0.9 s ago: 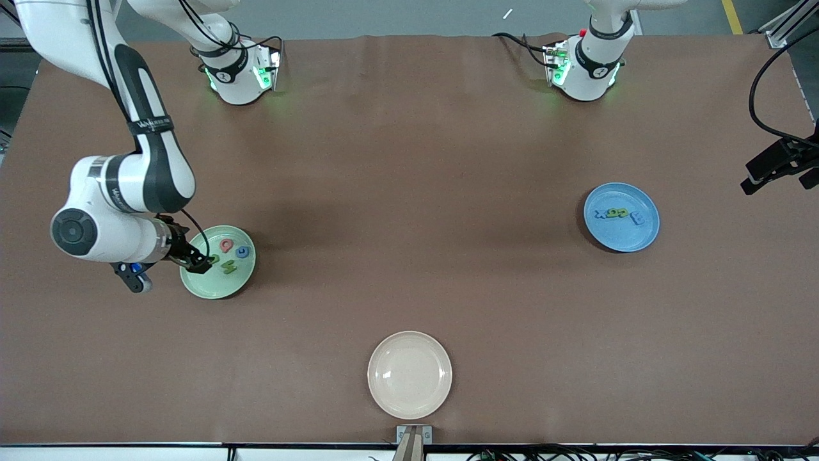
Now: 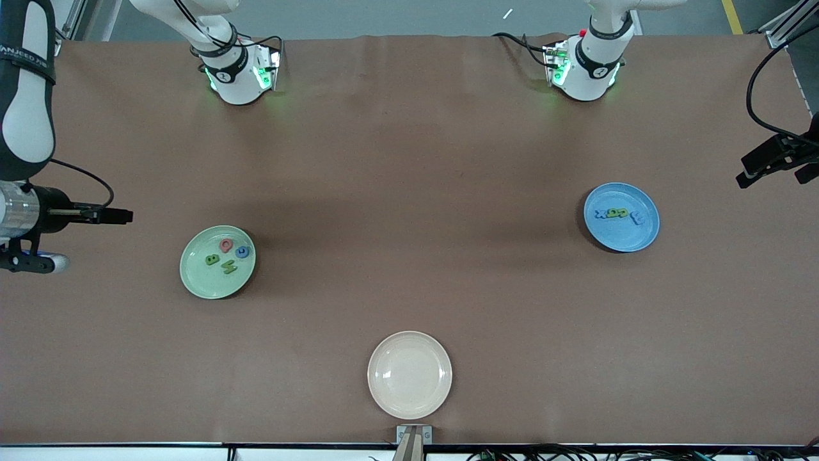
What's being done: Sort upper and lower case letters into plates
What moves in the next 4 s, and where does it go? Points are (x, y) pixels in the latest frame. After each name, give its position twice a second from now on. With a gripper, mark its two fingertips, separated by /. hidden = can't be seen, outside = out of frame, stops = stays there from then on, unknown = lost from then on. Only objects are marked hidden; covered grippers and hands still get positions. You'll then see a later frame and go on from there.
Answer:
robot's right gripper: (91, 210)/(132, 216) (68, 213)/(113, 218) (50, 215)/(93, 222) (57, 220)/(100, 225) (65, 215)/(109, 217) (48, 195)/(94, 196) (22, 167)/(72, 166) (10, 148)/(62, 146) (16, 151)/(68, 149)

